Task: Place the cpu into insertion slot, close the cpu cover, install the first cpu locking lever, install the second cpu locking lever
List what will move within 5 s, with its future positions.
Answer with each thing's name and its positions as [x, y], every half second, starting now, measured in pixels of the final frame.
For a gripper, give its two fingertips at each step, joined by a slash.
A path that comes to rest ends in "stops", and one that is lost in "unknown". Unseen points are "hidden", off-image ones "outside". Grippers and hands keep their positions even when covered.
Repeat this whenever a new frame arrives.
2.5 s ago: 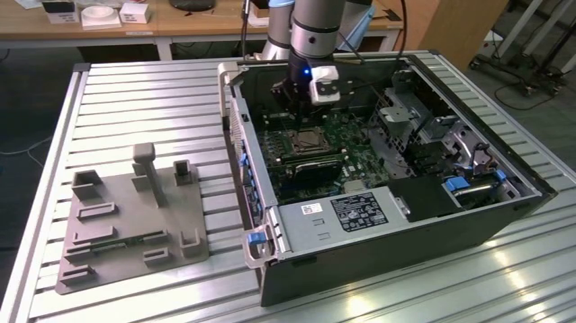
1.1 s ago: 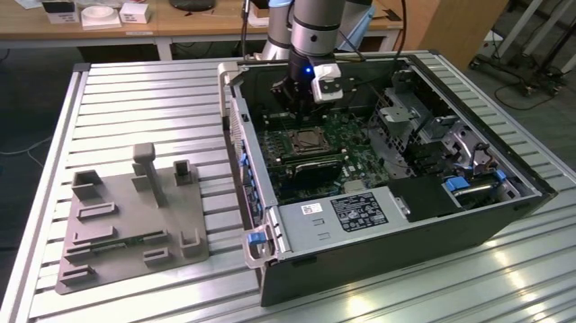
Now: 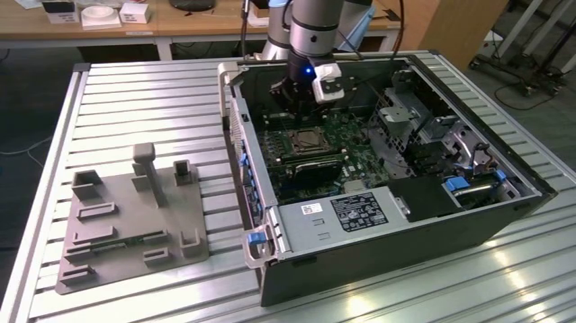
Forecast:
gripper: [297, 128]/[297, 128] [292, 129]/[292, 129] [289, 129]/[289, 129] [289, 128]/[289, 128] [288, 126]/[288, 126] [288, 125]/[287, 125] [287, 125]/[286, 125] [283, 126]/[282, 126] stops

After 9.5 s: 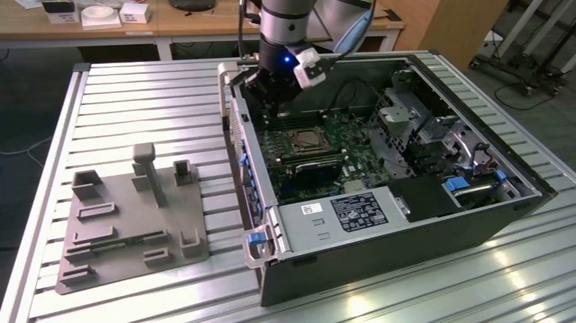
metal cpu locking lever: [282, 123] [282, 123] [282, 122] [282, 122] [283, 121] [285, 120] [287, 119] [289, 118] [290, 118] [297, 120] [300, 121]
gripper: [274, 116]/[274, 116] [273, 115]/[273, 115] [273, 115]/[273, 115] [275, 114]/[275, 115] [279, 114]/[278, 114] [282, 114]/[282, 114] [284, 114]/[283, 114] [284, 113]/[284, 113] [286, 112]/[285, 112] [287, 112]/[287, 112] [290, 112]/[290, 112]

